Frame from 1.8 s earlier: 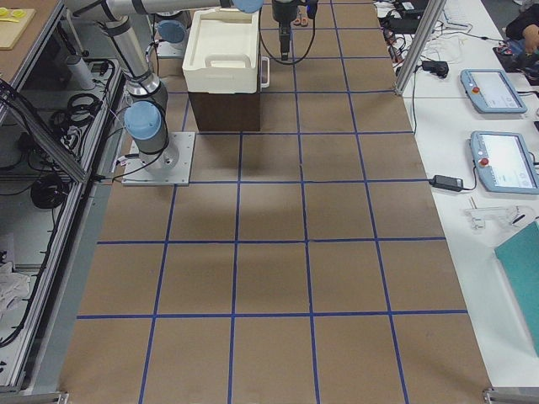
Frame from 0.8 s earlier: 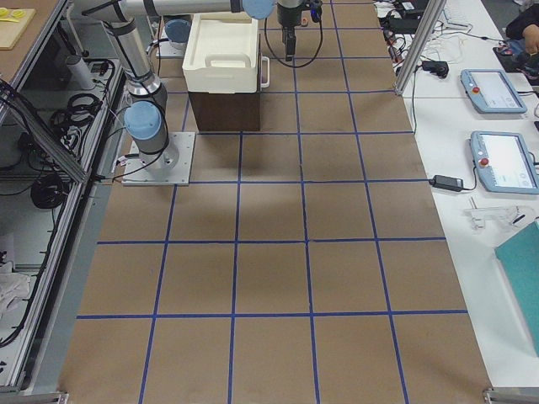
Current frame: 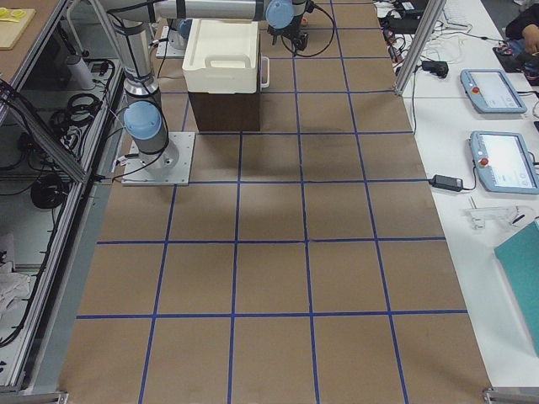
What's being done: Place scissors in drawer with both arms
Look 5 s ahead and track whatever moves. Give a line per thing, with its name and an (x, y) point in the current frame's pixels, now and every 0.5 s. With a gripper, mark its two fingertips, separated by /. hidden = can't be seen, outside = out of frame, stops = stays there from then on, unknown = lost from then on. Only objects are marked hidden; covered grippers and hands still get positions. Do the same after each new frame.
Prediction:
wooden drawer with white handle: (241, 75) (241, 75) (241, 75) (241, 75) (241, 75) (241, 75) (241, 75) (244, 75) (247, 76) (252, 76) (261, 76)
right gripper: (275, 45)/(295, 53) (274, 54)/(295, 61) (272, 62)/(293, 68) (269, 68)/(289, 74) (267, 73)/(285, 80) (265, 75)/(284, 82) (265, 77)/(284, 83) (268, 78)/(286, 84) (272, 79)/(287, 85) (277, 79)/(292, 85) (287, 78)/(300, 84)

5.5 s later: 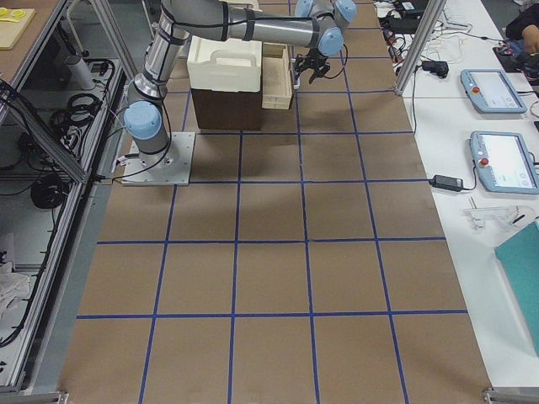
orange-handled scissors: hidden hidden hidden hidden hidden hidden hidden hidden (285, 63) (283, 70) (281, 77)
right gripper: (296, 77)/(310, 83) (301, 79)/(315, 84) (304, 74)/(321, 79) (307, 69)/(327, 73) (308, 63)/(332, 67) (300, 54)/(325, 62) (296, 53)/(315, 61) (293, 53)/(304, 61) (290, 54)/(293, 61) stops
left gripper: outside outside outside outside outside outside outside outside (282, 61)/(286, 61) (278, 66)/(287, 66) (274, 71)/(287, 71)

